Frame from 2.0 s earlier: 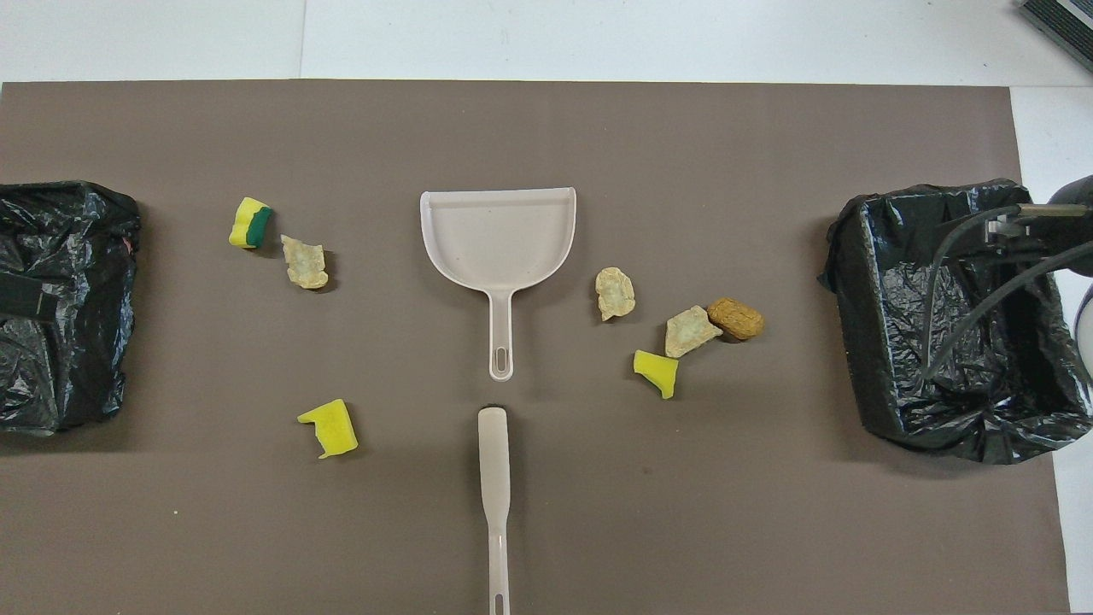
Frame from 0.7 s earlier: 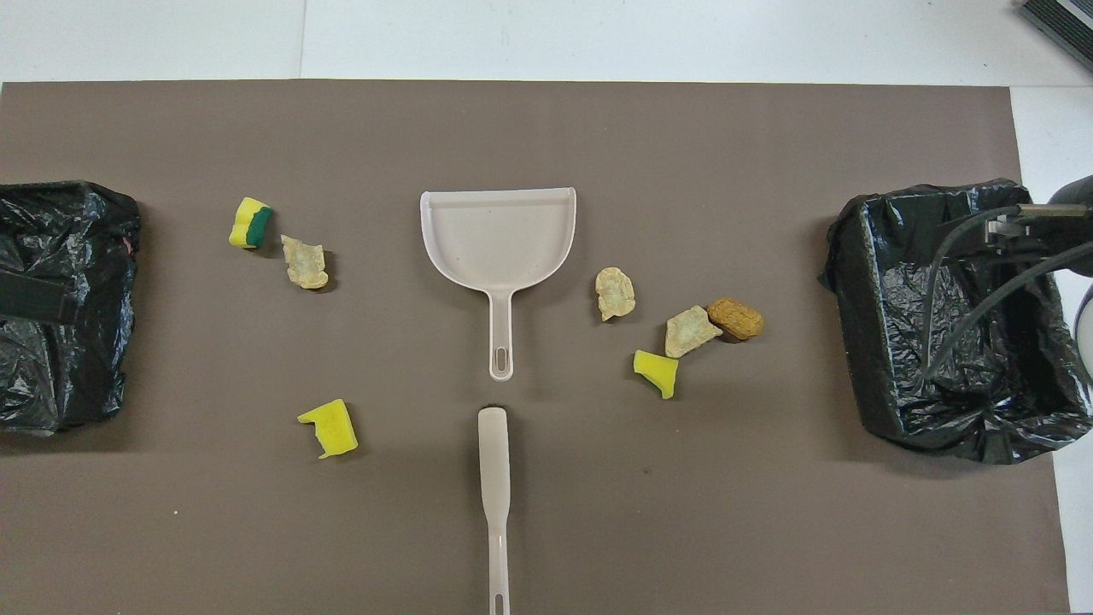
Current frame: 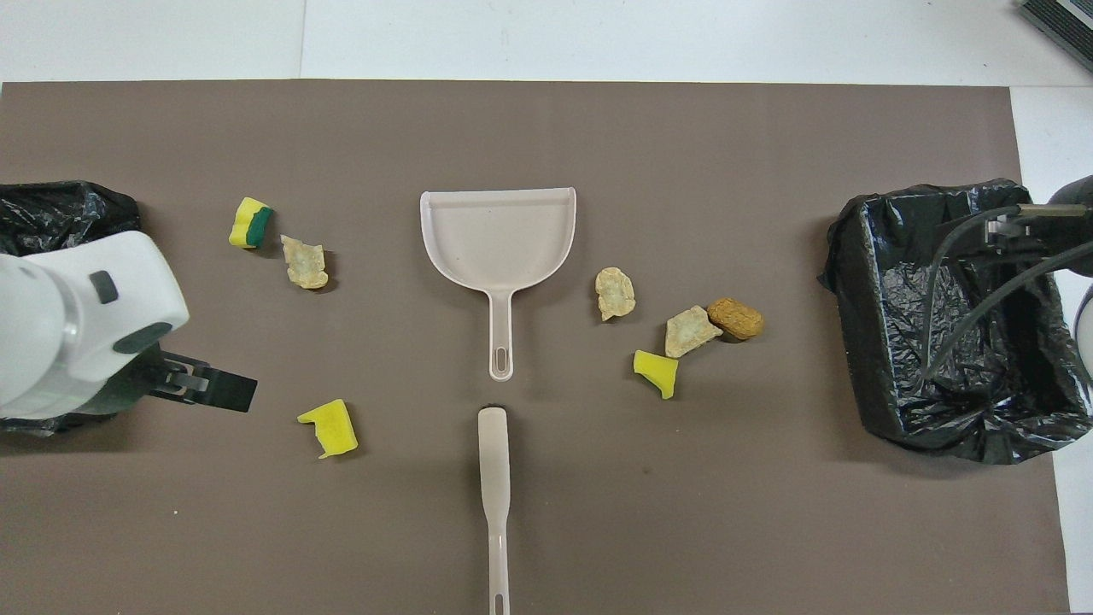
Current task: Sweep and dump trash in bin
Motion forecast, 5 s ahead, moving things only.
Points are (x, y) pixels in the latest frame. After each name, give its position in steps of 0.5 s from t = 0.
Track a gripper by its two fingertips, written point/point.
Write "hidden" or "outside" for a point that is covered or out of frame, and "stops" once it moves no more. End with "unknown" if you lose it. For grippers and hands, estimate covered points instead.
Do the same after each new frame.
beige hand brush: (495, 509) (495, 509) (495, 509) (495, 509) (495, 509) (495, 509) (495, 509) (460, 509) (395, 510) (364, 518) (365, 536)
robot's left gripper: (239, 390)/(148, 369) (328, 422)/(245, 404) (382, 456)/(300, 448) (461, 499)/(384, 497) (524, 558)/(457, 557) (527, 557)/(461, 556) (515, 557)/(477, 556) (483, 549)/(464, 550) (410, 552)/(390, 559) (392, 539)/(376, 553) (406, 544)/(392, 561)
robot's right gripper: (1029, 263)/(935, 256) (1029, 263)/(935, 256) (1029, 263)/(935, 256) (1029, 263)/(935, 256) (1029, 263)/(935, 256) (1028, 263)/(935, 256) (1028, 263)/(935, 256) (1028, 263)/(935, 256) (977, 264)/(888, 263) (751, 273)/(676, 278) (600, 295)/(530, 298)

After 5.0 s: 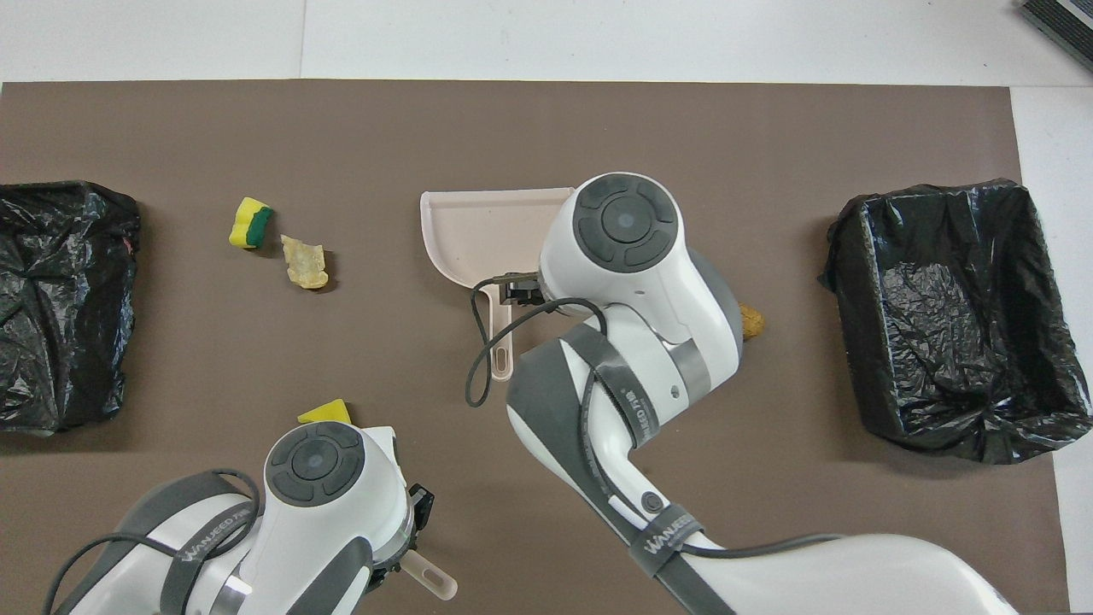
beige dustpan: (499, 253) (499, 253) (499, 253) (495, 250) (498, 233) (522, 218) (543, 241) (547, 260) (530, 286) (548, 327) (543, 335)
beige hand brush: (365, 536) (347, 486) (300, 407) (256, 354) (226, 328) (208, 307) (198, 275) (176, 239) (178, 211) (203, 252) (241, 315)
yellow-green sponge piece: (251, 224) (251, 224) (251, 224) (251, 224) (251, 224) (253, 223) (259, 222) (261, 222) (262, 225) (274, 253) (310, 320)
pale bread scrap: (304, 263) (304, 263) (304, 263) (304, 263) (304, 263) (304, 263) (304, 263) (304, 263) (305, 264) (317, 273) (361, 306)
yellow sponge piece: (331, 427) hidden (335, 360) (321, 350) (311, 347) (311, 347) (311, 347) (311, 347) (311, 347) (312, 349) (321, 365)
robot's left gripper: (406, 544)/(393, 561) (397, 488)/(387, 506) (353, 407)/(347, 425) (299, 363)/(289, 380) (254, 362)/(237, 372) (214, 354)/(195, 355) (189, 329)/(172, 325) (155, 280)/(138, 271) (151, 245)/(138, 233) (168, 282)/(159, 268) (210, 356)/(200, 342)
robot's right gripper: (597, 295)/(528, 298) (545, 311)/(481, 316) (526, 327)/(473, 333) (519, 335)/(479, 341) (521, 319)/(500, 326) (606, 277)/(588, 291) (637, 272)/(627, 292) (640, 265)/(636, 287) (614, 268)/(615, 290) (632, 303)/(636, 325) (628, 307)/(631, 329)

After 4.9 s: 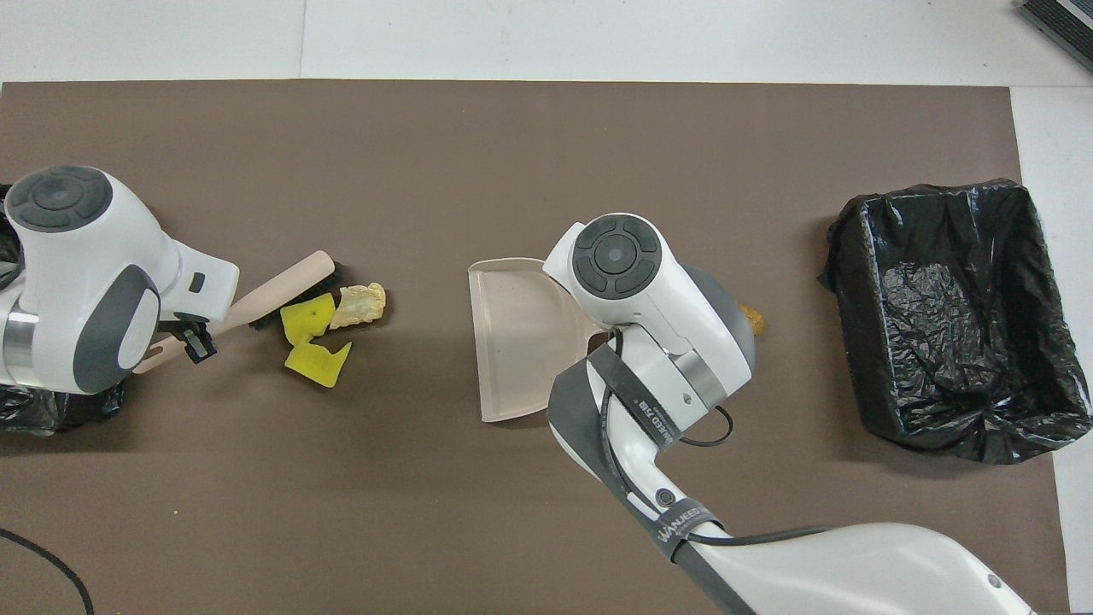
beige dustpan: (543, 335) (545, 335) (548, 336) (551, 337) (543, 342) (528, 347) stops
beige hand brush: (237, 311) (268, 341) (252, 371) (282, 380) (360, 372) (414, 391) (423, 409) (367, 447) (338, 466) (405, 434) (448, 405)
yellow-green sponge piece: (307, 318) (333, 336) (326, 335) (337, 332) (394, 322) (467, 327) (509, 341) (521, 345) stops
pale bread scrap: (359, 306) (375, 311) (371, 308) (377, 302) (413, 284) (439, 278) (439, 295) (438, 304) (435, 307) (436, 306) (440, 299)
yellow sponge piece: (318, 362) (344, 387) (345, 388) (351, 389) (369, 395) hidden hidden hidden (407, 413) (440, 401) (468, 377)
robot's left gripper: (205, 344)/(196, 330) (247, 381)/(231, 370) (251, 415)/(229, 413) (304, 413)/(285, 419) (377, 408)/(359, 410) (461, 440)/(443, 438) (453, 456)/(433, 455) (375, 490)/(353, 493) (346, 500)/(327, 508) (448, 466)/(431, 474) (491, 439)/(473, 446)
robot's right gripper: (627, 307)/(631, 329) (629, 308)/(632, 330) (632, 308)/(636, 330) (635, 308)/(640, 329) (628, 317)/(632, 338) (609, 330)/(612, 352) stops

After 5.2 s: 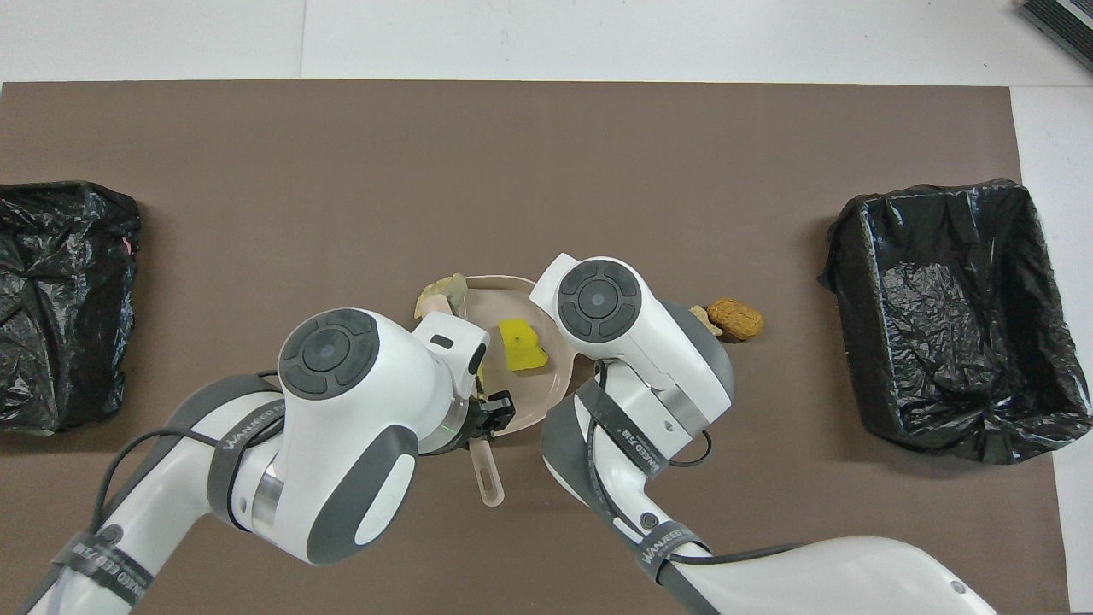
beige dustpan: (523, 352) (522, 353) (521, 354) (531, 355) (533, 354) (542, 345) (566, 320) (644, 270) (772, 237) (927, 240) (1048, 279)
beige hand brush: (461, 396) (422, 372) (382, 348) (384, 378) (432, 400) (446, 415) (428, 452) (415, 471) (440, 506) (471, 536) (470, 560)
yellow-green sponge piece: (523, 345) (524, 346) (526, 347) (532, 349) (536, 347) (551, 341) (581, 320) (657, 270) (781, 239) (933, 242) (1063, 274)
pale bread scrap: (441, 297) (441, 302) (442, 307) (460, 307) (493, 308) (514, 302) (539, 276) (607, 224) (731, 189) (879, 190) (997, 226)
yellow sponge piece: (476, 369) (480, 361) (483, 352) (491, 351) (494, 356) (507, 357) (533, 332) (606, 284) (730, 251) (880, 254) (1005, 290)
robot's left gripper: (488, 430)/(469, 438) (471, 395)/(453, 403) (400, 387)/(381, 391) (374, 420)/(357, 419) (436, 445)/(419, 441) (447, 458)/(428, 457) (443, 492)/(423, 494) (426, 511)/(404, 514) (453, 547)/(433, 548) (484, 584)/(464, 585) (487, 607)/(468, 609)
robot's right gripper: (612, 326)/(615, 347) (616, 328)/(619, 349) (616, 328)/(619, 349) (626, 339)/(628, 360) (629, 341)/(629, 363) (636, 337)/(637, 358) (661, 307)/(662, 329) (751, 250)/(753, 273) (878, 220)/(880, 244) (1076, 226)/(1077, 252) outside

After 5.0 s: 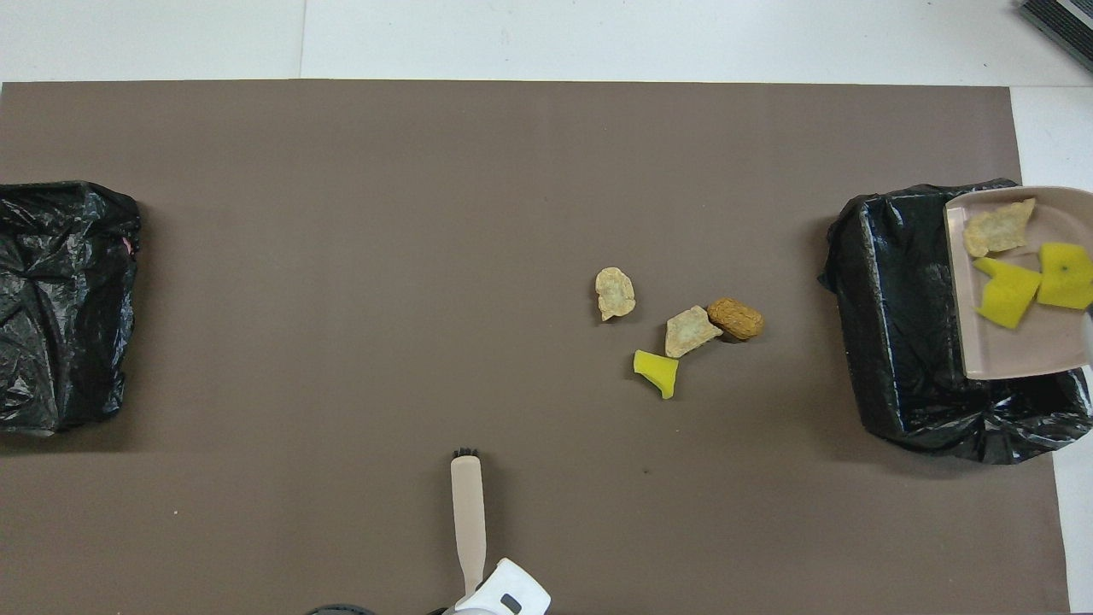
beige dustpan: (1050, 280) (1056, 306) (1062, 311) (1003, 288) (899, 257) (787, 231) (669, 228) (550, 223) (515, 232) (502, 239) (502, 239)
yellow-green sponge piece: (1066, 275) (1041, 312) (991, 339) (981, 338) (982, 338) hidden (982, 338) stops
pale bread scrap: (999, 227) (962, 260) (895, 283) (895, 292) hidden (895, 292) stops
yellow sponge piece: (1008, 290) (992, 319) (966, 326) (950, 330) hidden hidden (950, 330) stops
robot's left gripper: (487, 607)/(468, 609) outside (492, 612)/(469, 613) (494, 534)/(429, 543) (400, 419)/(321, 428) (350, 366)/(264, 374) (311, 350)/(224, 358) (235, 312)/(141, 319) (192, 286)/(95, 284) (192, 288)/(94, 282) (181, 286)/(82, 282)
robot's right gripper: outside outside outside outside (1031, 303)/(1020, 327) (867, 334)/(843, 349) (711, 340)/(685, 346) (566, 323)/(543, 325) (503, 329)/(481, 327) (522, 309)/(456, 302) (612, 252)/(539, 254)

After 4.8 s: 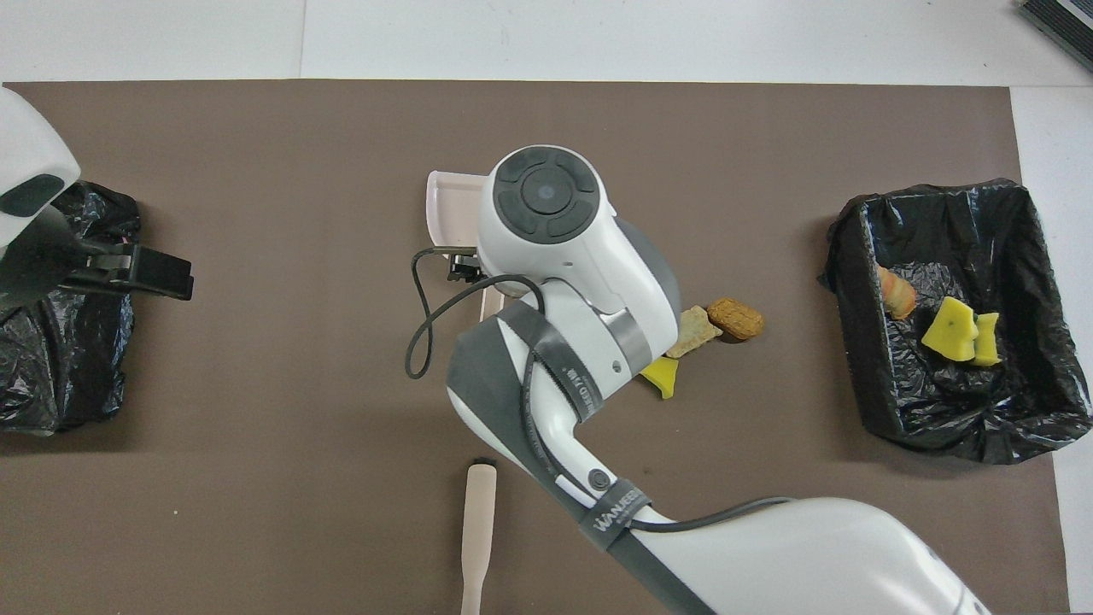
robot's left gripper: (182, 286)/(83, 282) (173, 285)/(74, 282) (171, 284)/(72, 281) (171, 284)/(72, 282) (171, 284)/(72, 282) (181, 291)/(83, 287) (307, 270)/(220, 258) (434, 266)/(359, 261) (521, 298)/(456, 295) (518, 306)/(458, 303) (516, 305)/(466, 303)
robot's right gripper: (548, 284)/(477, 278) (701, 212)/(629, 222) (850, 178)/(773, 196) (1001, 194)/(911, 201) (1014, 244)/(925, 243) (1037, 260)/(947, 256) (1030, 260)/(939, 256) (1030, 260)/(939, 256) (1047, 264)/(955, 259) (1036, 264)/(944, 262) (1002, 271)/(925, 271)

